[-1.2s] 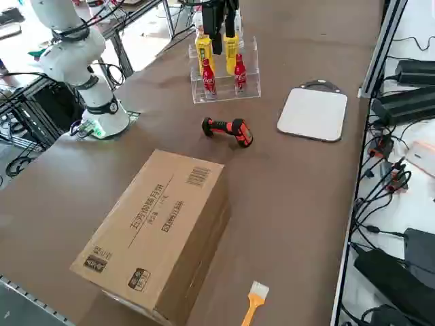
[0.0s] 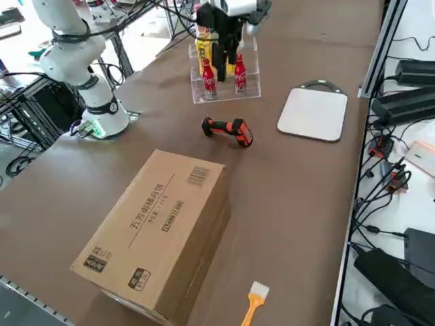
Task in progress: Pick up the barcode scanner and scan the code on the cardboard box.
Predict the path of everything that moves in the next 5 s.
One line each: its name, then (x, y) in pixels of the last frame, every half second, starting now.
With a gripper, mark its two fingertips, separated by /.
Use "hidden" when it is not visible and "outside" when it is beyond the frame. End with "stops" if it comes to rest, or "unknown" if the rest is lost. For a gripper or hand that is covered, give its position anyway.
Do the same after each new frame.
orange and black barcode scanner: (229, 131) (229, 131) (229, 131) (229, 131) (229, 131) (229, 131) (229, 131) (229, 119) (230, 107) (213, 112) (179, 134)
gripper: (221, 79)/(233, 63) (226, 114)/(235, 99) (222, 122)/(230, 108) (222, 130)/(229, 115) (221, 137)/(228, 122) (222, 139)/(229, 126) (224, 138)/(228, 129) (225, 136)/(228, 129) (228, 119)/(232, 112) (210, 114)/(215, 106) (172, 147)/(179, 136)

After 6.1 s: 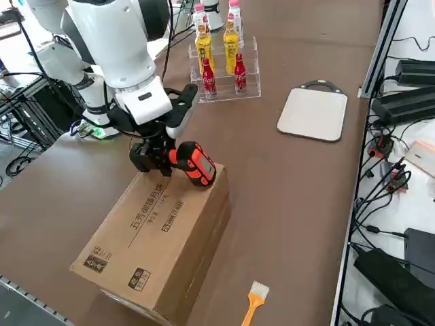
orange and black barcode scanner: (175, 162) (174, 160) (180, 147) (207, 101) (220, 100) (229, 114) (235, 126) (234, 130) stops
gripper: (168, 173)/(174, 161) (166, 171)/(172, 158) (169, 167)/(175, 154) (196, 116)/(201, 106) (237, 88)/(241, 81) (235, 122)/(238, 115) (230, 133)/(234, 126) (229, 137)/(233, 129) (230, 136)/(237, 122) (229, 108)/(238, 93) (226, 66)/(239, 51)

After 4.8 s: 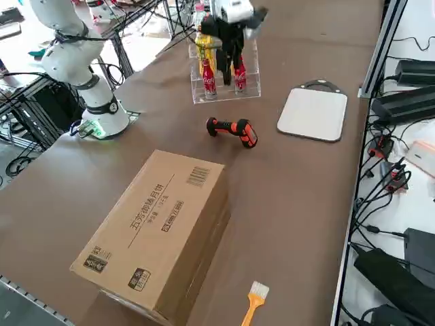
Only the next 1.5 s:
gripper: (228, 85)/(238, 70) (223, 56)/(238, 40) (215, 53)/(231, 37) (210, 59)/(226, 43)

